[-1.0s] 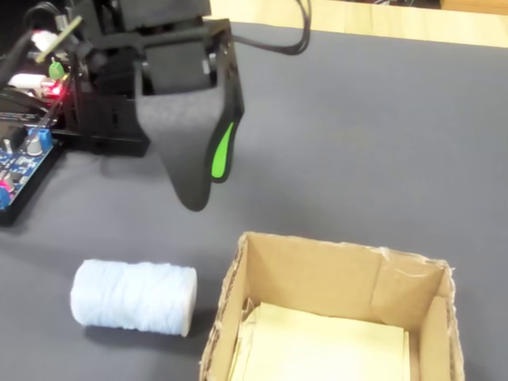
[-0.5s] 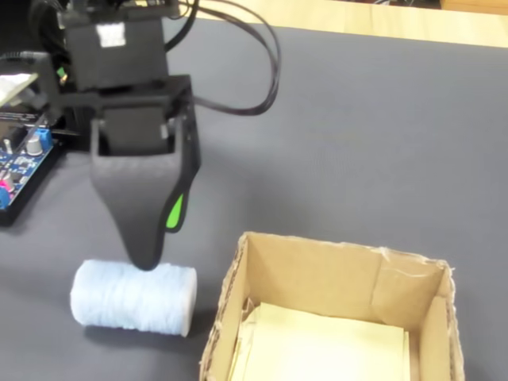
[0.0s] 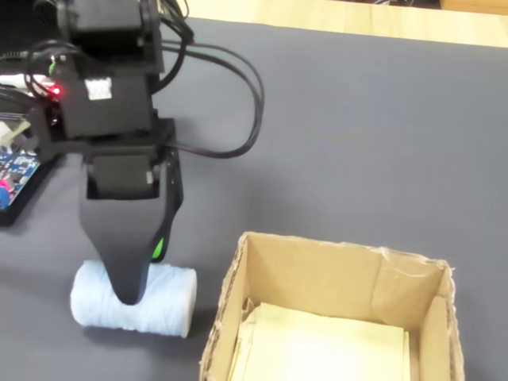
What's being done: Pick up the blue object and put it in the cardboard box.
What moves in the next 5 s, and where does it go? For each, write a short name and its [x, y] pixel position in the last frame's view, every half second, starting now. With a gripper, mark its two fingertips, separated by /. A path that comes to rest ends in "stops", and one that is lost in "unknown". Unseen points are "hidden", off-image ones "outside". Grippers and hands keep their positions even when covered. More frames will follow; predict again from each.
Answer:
light blue thread spool: [133, 298] [139, 291] [142, 278] [225, 178] [318, 169] [343, 263] [343, 348] stops
black robot gripper: [130, 302]/[156, 260] [145, 308]/[150, 268] [155, 284]/[144, 258] [241, 161]/[203, 164] [332, 161]/[296, 167] [355, 230]/[326, 215] [360, 236]/[328, 226] [380, 140]/[335, 171] [381, 67]/[332, 121] [344, 99]/[298, 144] [321, 119]/[277, 159]

